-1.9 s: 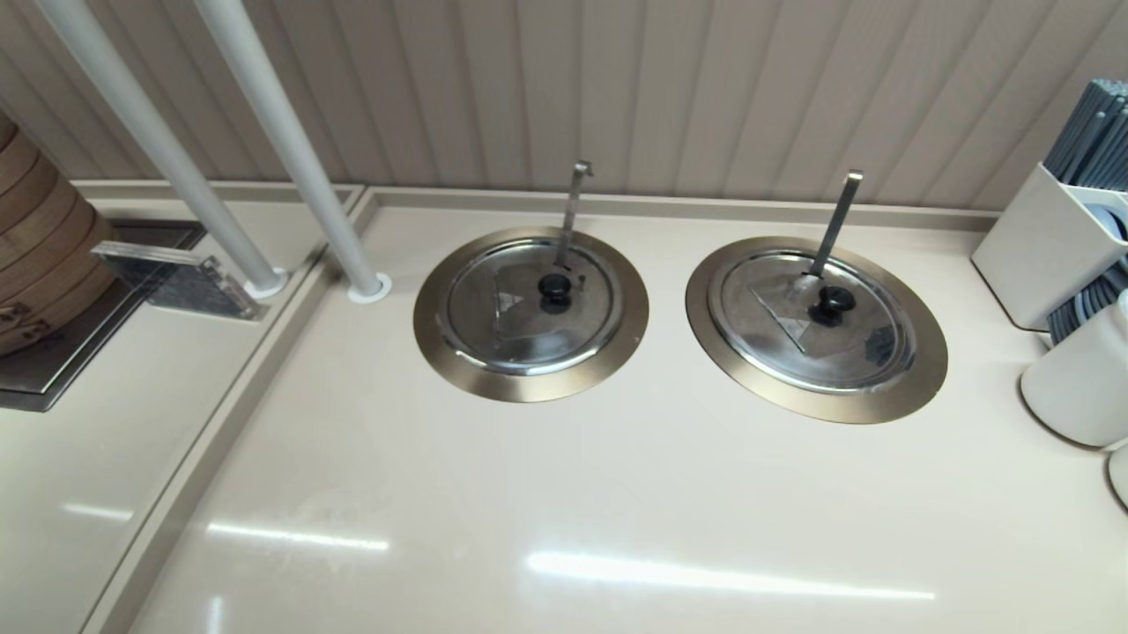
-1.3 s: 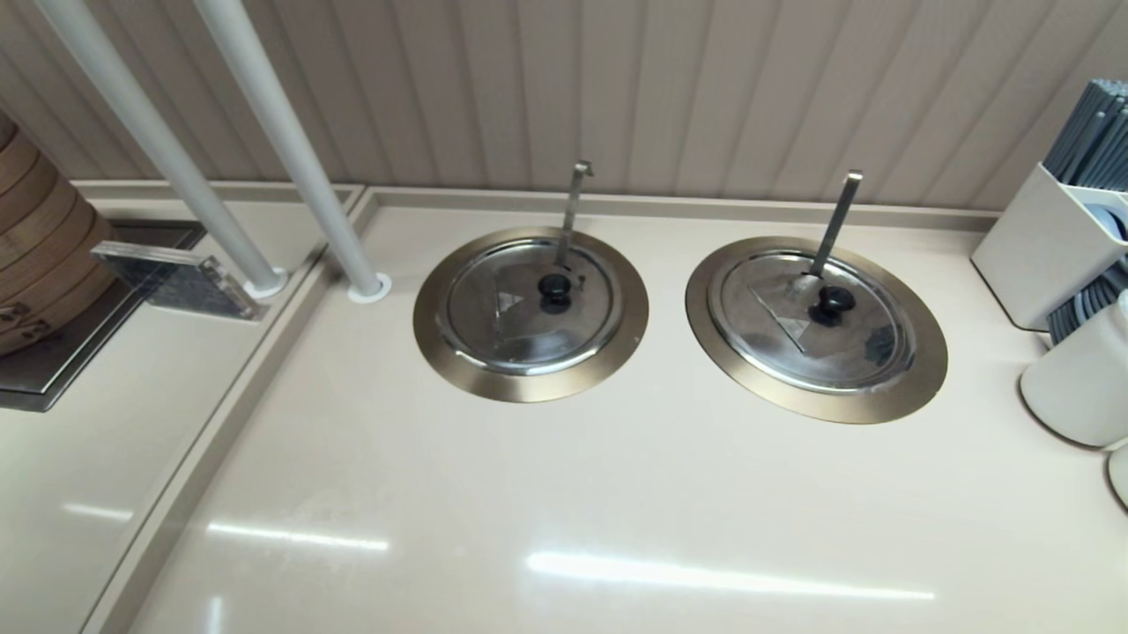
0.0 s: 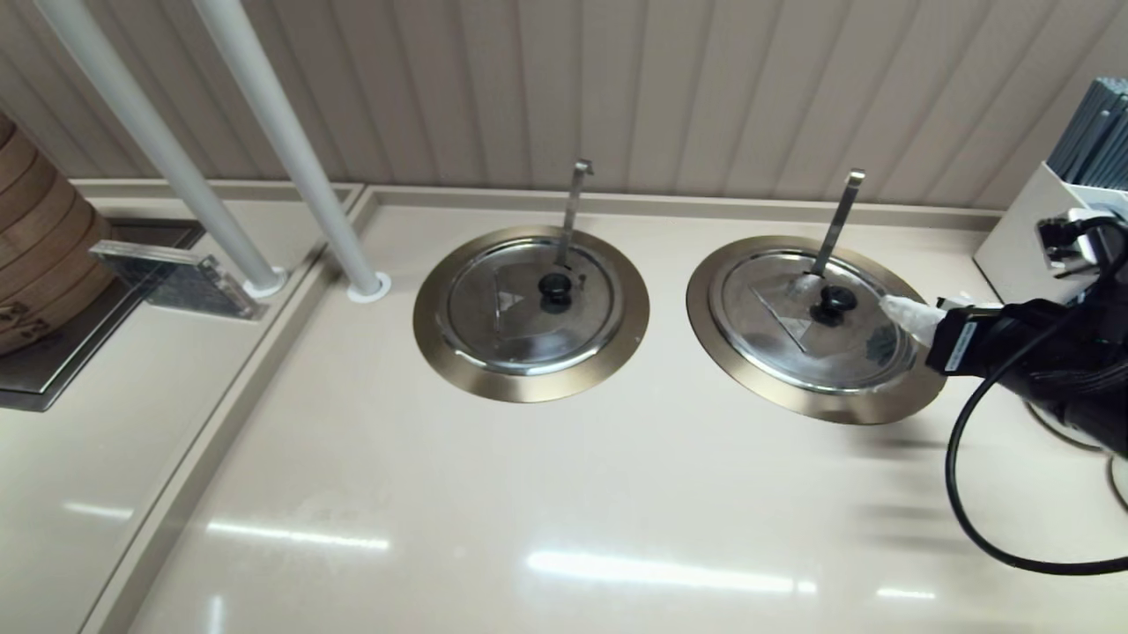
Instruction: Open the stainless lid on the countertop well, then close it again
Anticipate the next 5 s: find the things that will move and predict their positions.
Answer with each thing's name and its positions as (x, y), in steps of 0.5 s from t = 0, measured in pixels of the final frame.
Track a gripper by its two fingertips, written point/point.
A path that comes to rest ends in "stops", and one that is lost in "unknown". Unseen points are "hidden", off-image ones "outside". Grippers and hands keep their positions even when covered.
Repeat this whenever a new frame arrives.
robot's right gripper: (887, 309)/(938, 309) (865, 308)/(932, 310) (828, 302)/(892, 299) (812, 301)/(873, 299) (804, 304)/(862, 303) (793, 304)/(849, 305) (791, 302)/(847, 304) (795, 293)/(851, 295) (788, 280)/(847, 282) (768, 276)/(828, 278) (736, 301)/(797, 299)

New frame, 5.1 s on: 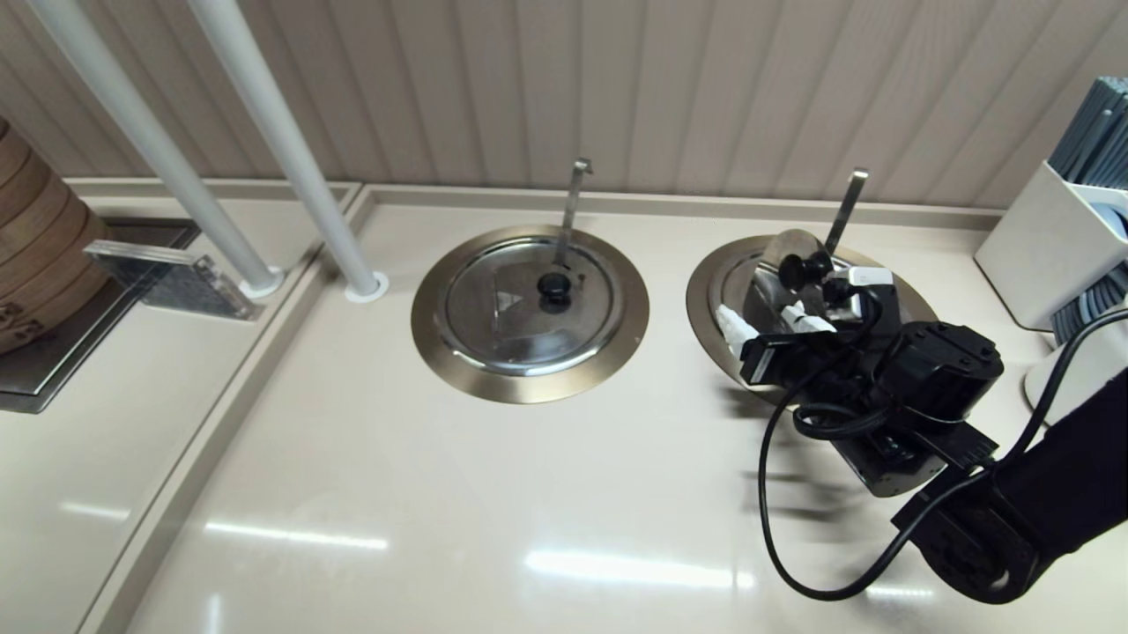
robot's right gripper: (724, 313)/(785, 311) (698, 335)/(761, 328) (761, 231)/(831, 232) (906, 178)/(985, 186) (847, 248)/(915, 252) (820, 259)/(886, 262) (834, 257)/(899, 262) (807, 237)/(866, 242) (803, 239)/(843, 242) (821, 223)/(823, 223) (835, 215)/(837, 215)

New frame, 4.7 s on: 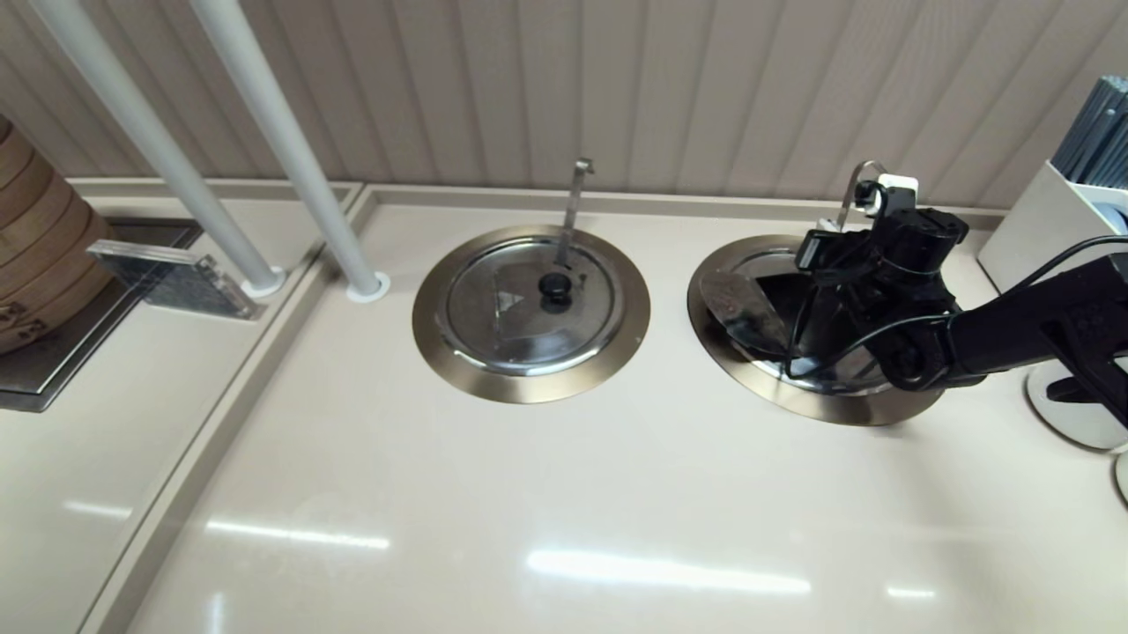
long-handled steel ladle: (832, 248) (848, 231) (870, 219) (900, 217) (913, 217) (913, 217) (877, 221) (865, 221) (871, 221) (905, 226) (883, 236)
robot's right gripper: (824, 225)/(826, 225) (844, 195)/(846, 195) (853, 188)/(855, 188) (888, 209)/(890, 209) (866, 192)/(868, 192) (894, 192)/(896, 192) (862, 195)/(864, 195) (884, 200)/(886, 200) (848, 203)/(850, 203) (881, 210)/(883, 210) (858, 215)/(860, 215)

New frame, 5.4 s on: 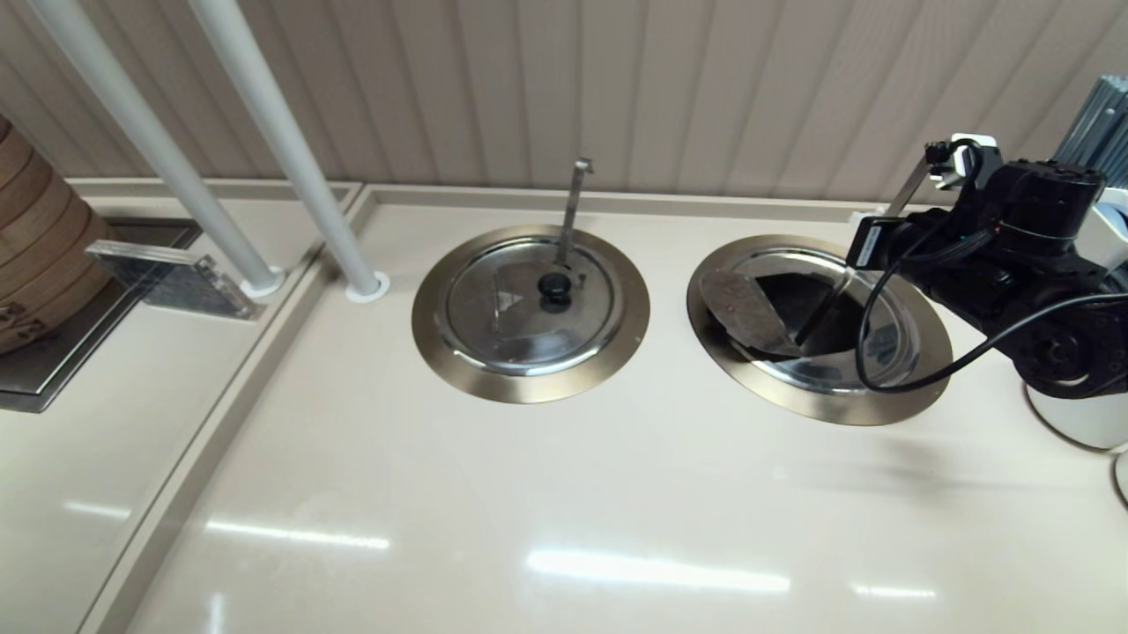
robot's right gripper: (856, 220)/(858, 220) (854, 226)/(859, 226) (830, 229)/(881, 230) (818, 228)/(886, 230) (814, 234)/(890, 234) (814, 246)/(902, 243) (791, 310)/(886, 270) (794, 375)/(883, 313) (794, 433)/(872, 362) (758, 386)/(842, 330) (744, 383)/(827, 329)

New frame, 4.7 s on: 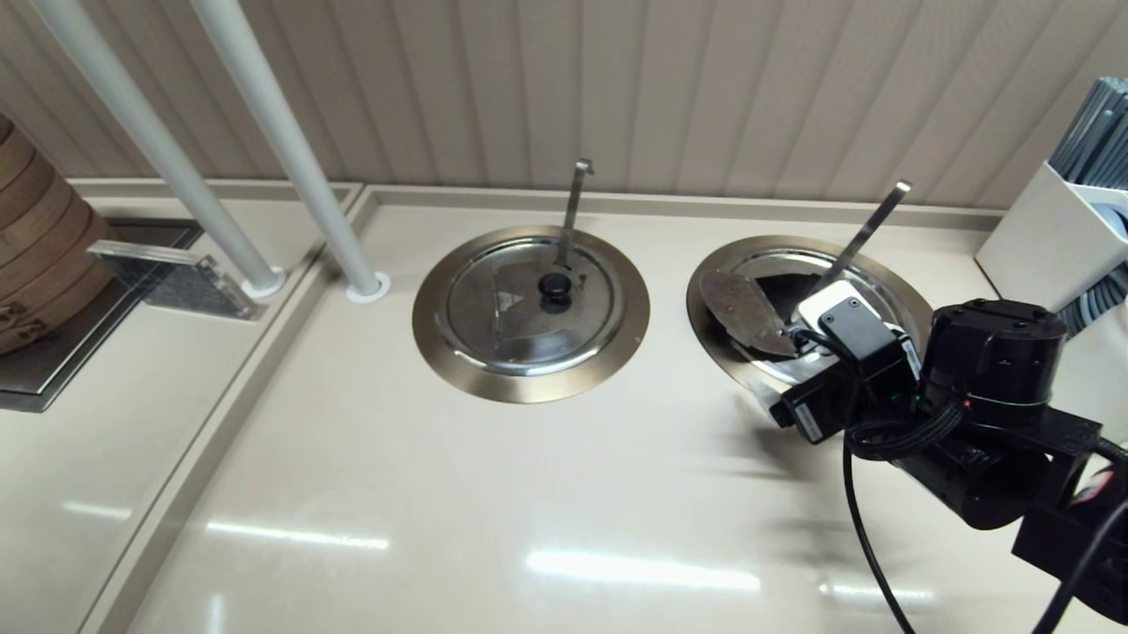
stainless hinged lid with black knob: (807, 321) (807, 321) (808, 320) (809, 319) (811, 317) (814, 316) (817, 303) stops
robot's right gripper: (752, 382)/(836, 327) (736, 374)/(820, 323) (738, 359)/(822, 314) (754, 341)/(842, 300) (774, 319)/(867, 280) (813, 295)/(911, 260) (857, 270)/(965, 237) (860, 265)/(970, 232) (832, 284)/(935, 256) (818, 273)/(913, 263) (801, 293)/(889, 285)

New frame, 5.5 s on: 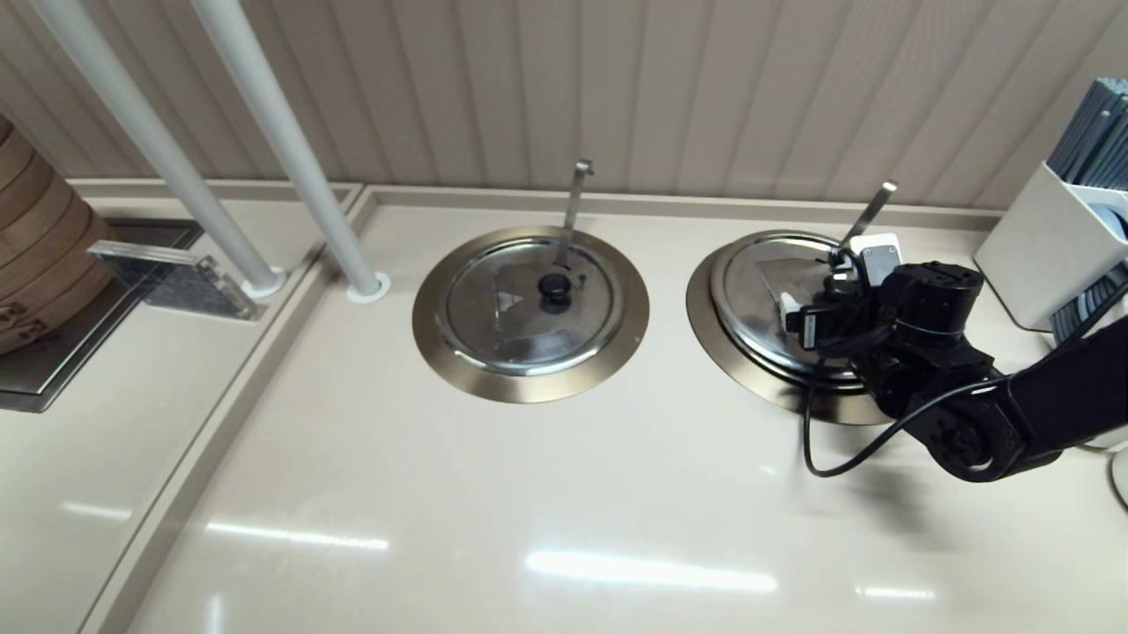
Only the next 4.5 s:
long-handled steel ladle: (848, 240) (862, 245) (872, 248) (865, 245) stops
robot's right gripper: (781, 311)/(866, 301) (789, 322)/(875, 308) (798, 331)/(884, 316) (776, 331)/(860, 319) (794, 312)/(883, 300) (828, 255)/(932, 245) (865, 233)/(985, 218) (909, 242)/(1031, 229) outside outside

